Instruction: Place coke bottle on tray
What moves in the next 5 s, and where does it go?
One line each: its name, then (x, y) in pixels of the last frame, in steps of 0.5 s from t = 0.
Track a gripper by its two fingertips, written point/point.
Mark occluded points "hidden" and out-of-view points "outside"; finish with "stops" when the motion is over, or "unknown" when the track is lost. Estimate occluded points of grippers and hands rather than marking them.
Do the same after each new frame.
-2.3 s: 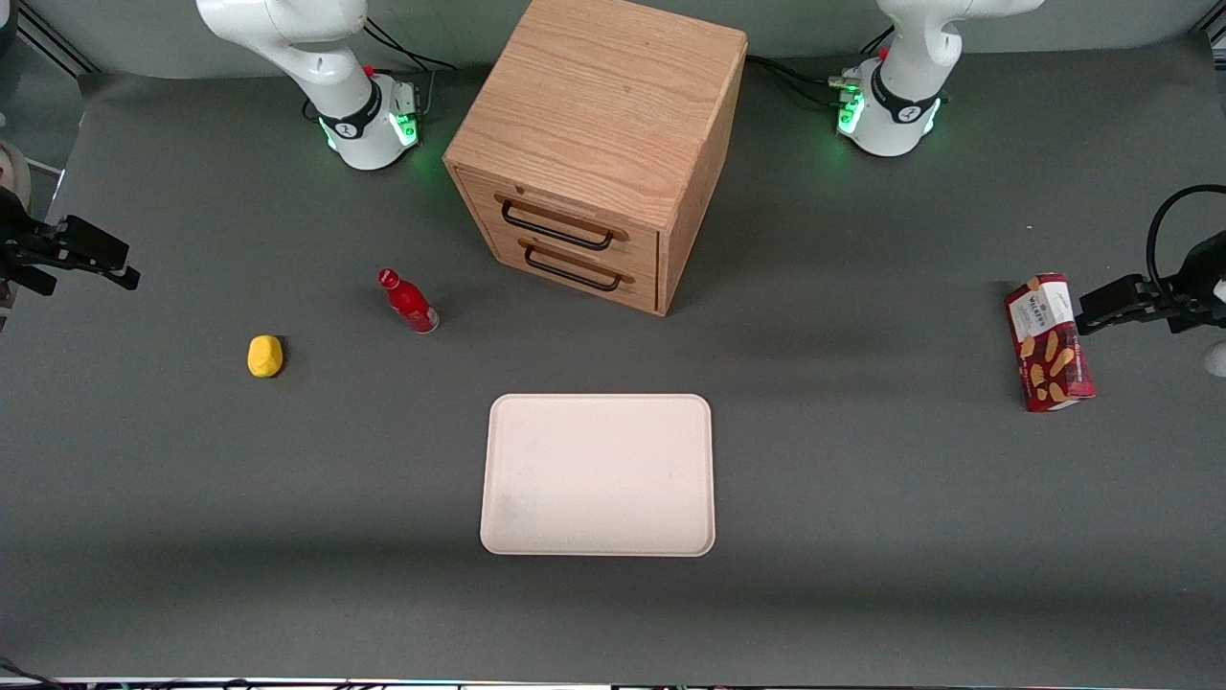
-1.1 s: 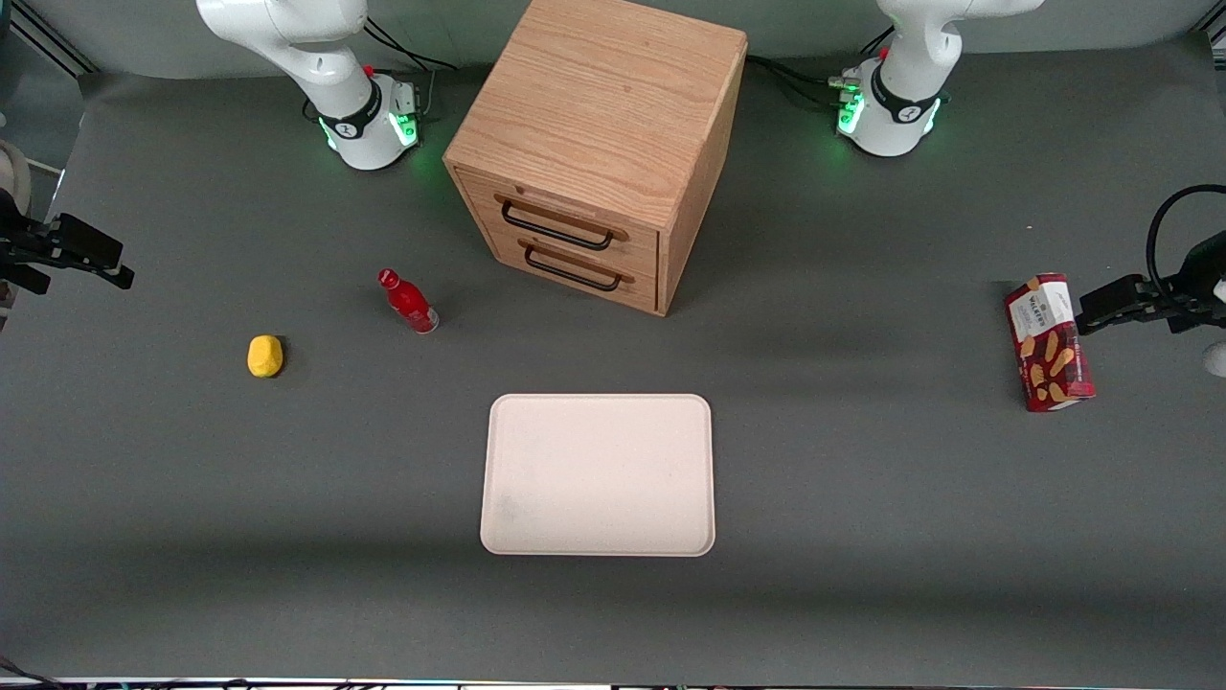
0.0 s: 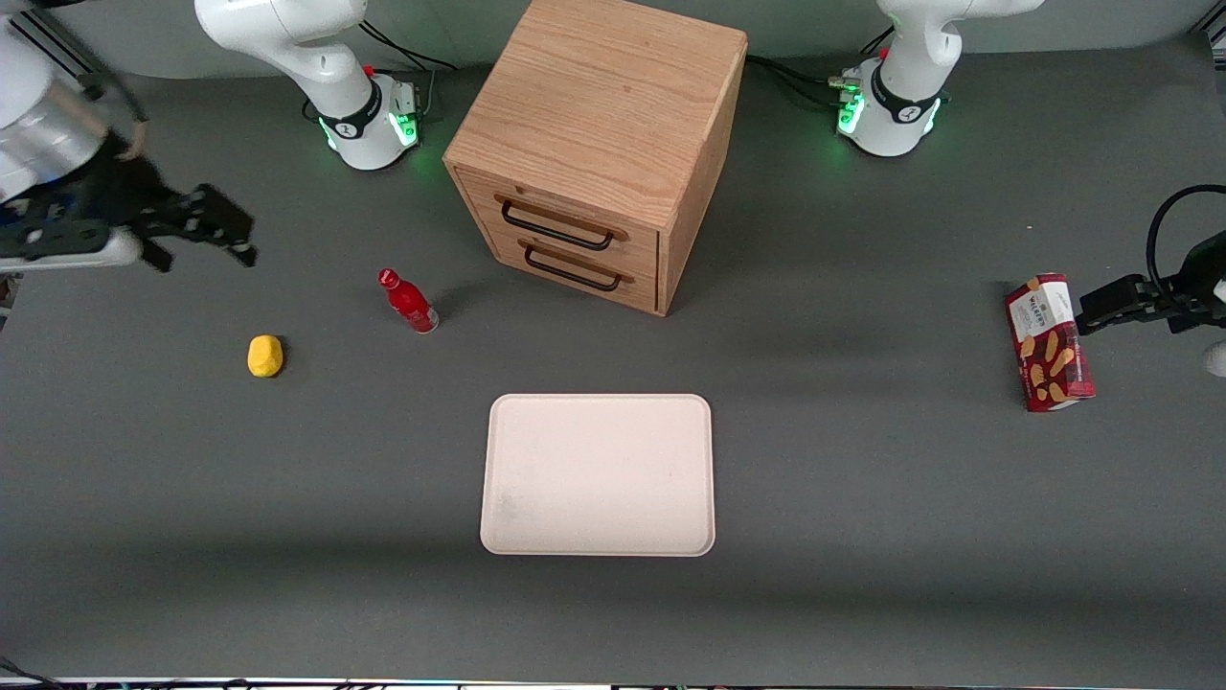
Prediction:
red coke bottle: (408, 303) (408, 303) (408, 303) (408, 303) (408, 303) (408, 303) (408, 303) (408, 303) (402, 300) (393, 296) (355, 274)
gripper: (175, 265)/(252, 260) (254, 205)/(328, 195) (261, 162)/(329, 155) (297, 197)/(361, 192) (331, 248)/(391, 244) (357, 276)/(412, 272) (365, 288)/(417, 284) (369, 291)/(413, 287) (379, 292)/(396, 291) (370, 286)/(388, 285) (310, 258)/(332, 257)

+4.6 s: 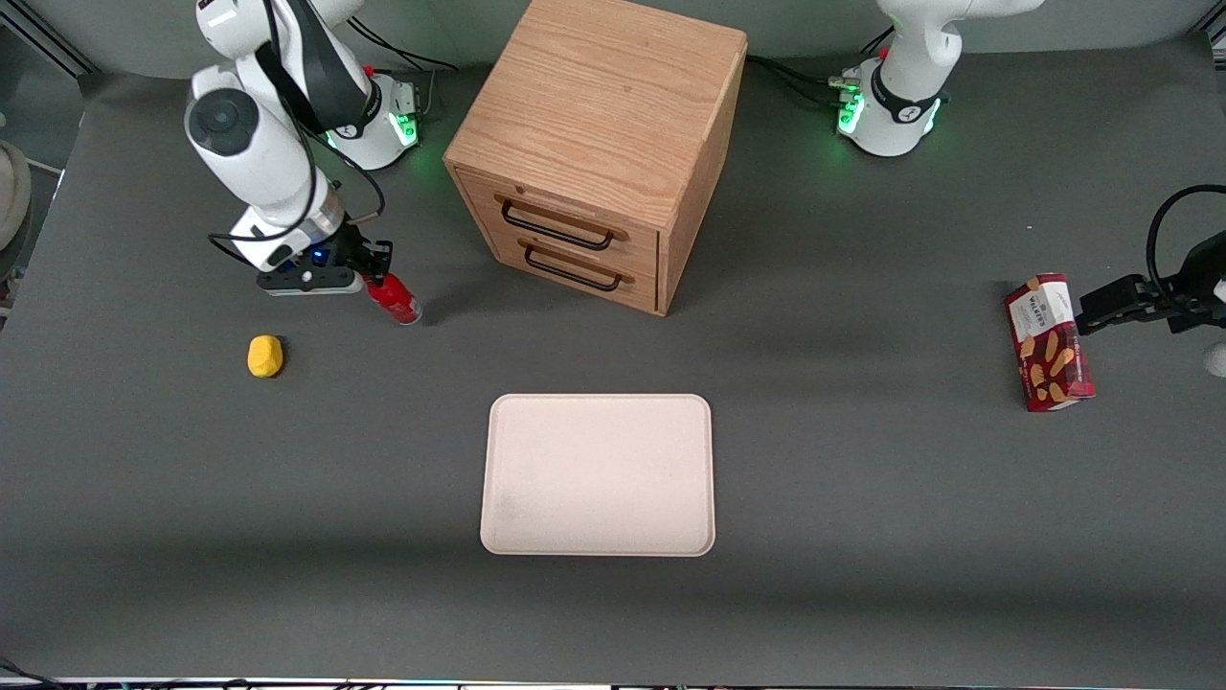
red coke bottle: (391, 295) (341, 266) (334, 278) (385, 345) (458, 417) (487, 460) (495, 472) stops
gripper: (359, 283)/(378, 282) (288, 243)/(311, 243) (272, 238)/(296, 237) (339, 330)/(363, 331) (426, 413)/(449, 417) (455, 452)/(477, 456) (464, 463)/(485, 467) (472, 471)/(491, 475) (474, 471)/(493, 475) (458, 466)/(504, 476) (392, 397)/(460, 412)

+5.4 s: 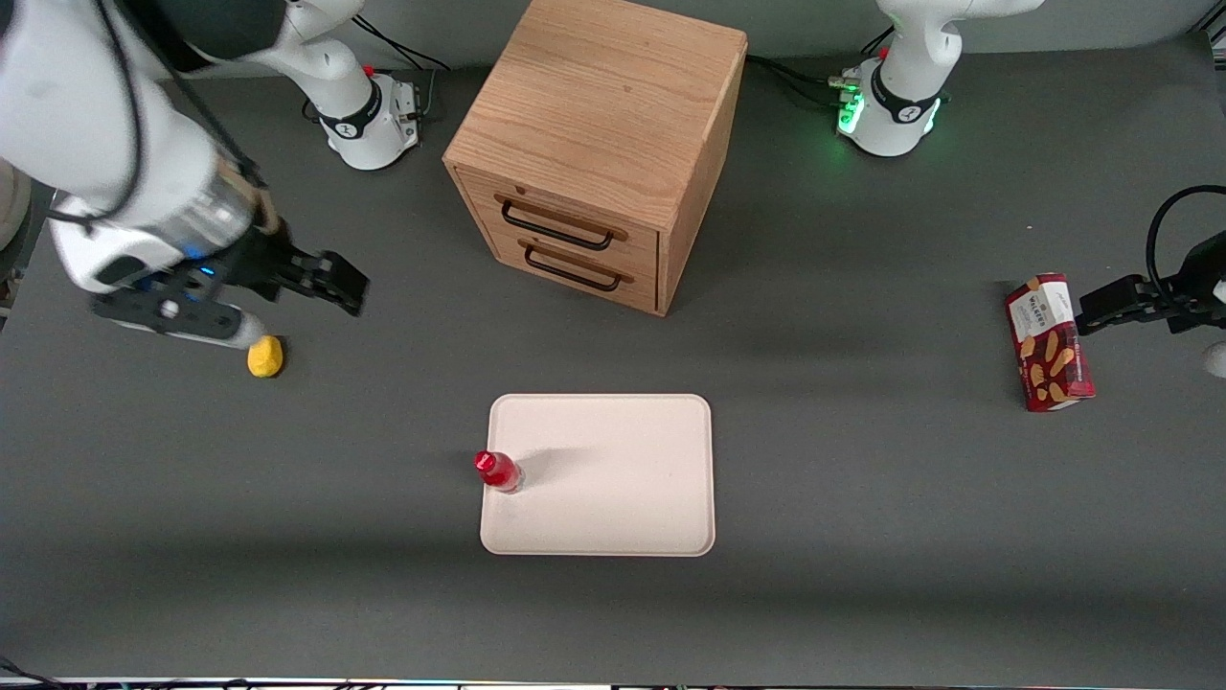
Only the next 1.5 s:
gripper: (281, 296)/(357, 309) (117, 270)/(194, 272) (62, 262)/(138, 257) (54, 286)/(127, 281)

